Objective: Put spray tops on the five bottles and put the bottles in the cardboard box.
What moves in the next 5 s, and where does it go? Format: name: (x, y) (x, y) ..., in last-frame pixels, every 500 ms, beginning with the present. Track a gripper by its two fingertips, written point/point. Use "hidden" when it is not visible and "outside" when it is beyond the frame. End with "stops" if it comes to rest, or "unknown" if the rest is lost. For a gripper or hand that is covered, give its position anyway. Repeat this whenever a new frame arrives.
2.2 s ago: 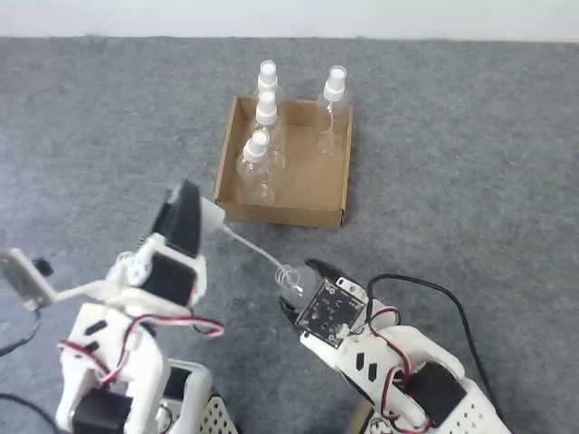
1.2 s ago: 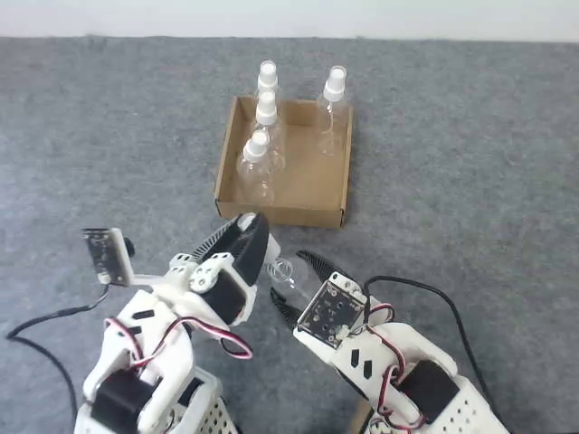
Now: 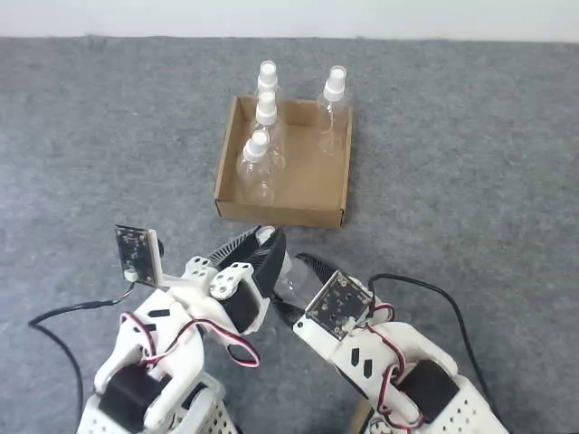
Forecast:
clear plastic bottle: (299, 285) (299, 285) (298, 282) (298, 279) (298, 276) (297, 274) (295, 273) (289, 276) (288, 275) (287, 273) (314, 248)
white spray top with tube: (277, 253) (277, 253) (277, 252) (278, 250) (281, 239) (281, 239) (278, 240) (271, 254) (282, 264) (293, 274) (321, 248)
left gripper: (261, 226)/(281, 228) (261, 226)/(281, 228) (261, 225)/(281, 228) (262, 228)/(287, 233) (258, 228)/(304, 239) (222, 212)/(270, 212) (189, 199)/(233, 191) (214, 198)/(257, 194) (207, 201)/(250, 194) (201, 203)/(244, 195) (152, 217)/(189, 195)
right gripper: (271, 293)/(295, 255) (270, 295)/(294, 256) (271, 292)/(299, 254) (273, 287)/(300, 250) (274, 277)/(302, 244) (273, 273)/(302, 242) (270, 272)/(300, 241) (261, 279)/(289, 246) (261, 279)/(288, 246) (261, 278)/(287, 247) (289, 248)/(320, 221)

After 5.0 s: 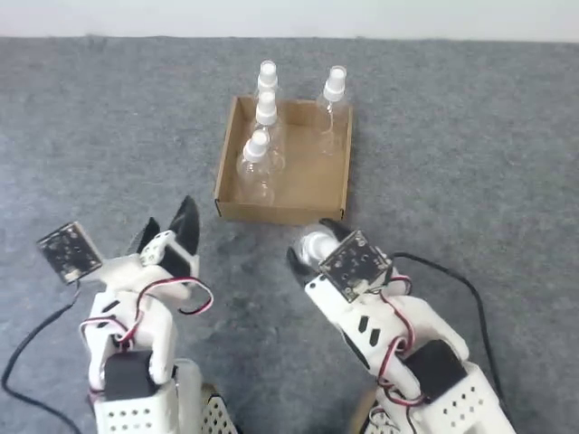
clear plastic bottle: (314, 248) (326, 215) (305, 175) (307, 161) (312, 168) (316, 171) (319, 171) (322, 171) stops
white spray top with tube: (321, 248) (340, 226) (313, 179) (314, 157) (316, 151) (320, 146) (324, 144) (329, 144) stops
left gripper: (152, 217)/(189, 195) (139, 224)/(174, 200) (139, 224)/(174, 200) (139, 221)/(173, 197) stops
right gripper: (289, 248)/(320, 221) (294, 214)/(332, 186) (274, 176)/(311, 149) (282, 161)/(317, 139) (288, 162)/(325, 147) (293, 160)/(333, 150) (296, 158)/(336, 151) (300, 163)/(348, 153) (305, 172)/(357, 159) (312, 181)/(362, 168) (328, 195)/(358, 187)

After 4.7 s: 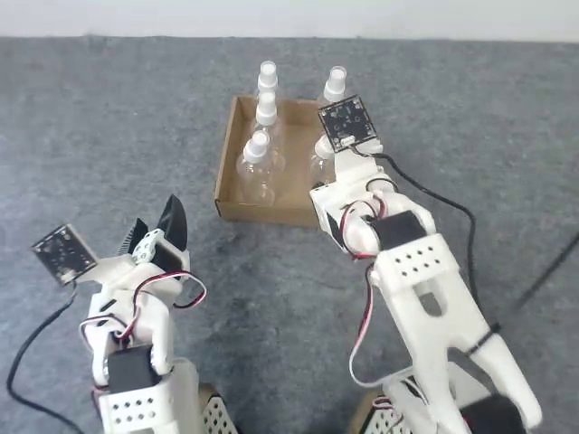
left gripper: (138, 218)/(173, 194) (138, 218)/(173, 194) (138, 218)/(173, 194) (138, 218)/(173, 194) (178, 221)/(190, 215) (192, 224)/(199, 223) (197, 260)/(204, 260) (198, 270)/(205, 270) stops
right gripper: (316, 184)/(364, 173) (336, 202)/(354, 196) (347, 226)/(356, 223) (347, 231)/(358, 228) (370, 247)/(378, 244) (377, 286)/(385, 283) (378, 301)/(386, 298) (384, 301)/(391, 299) stops

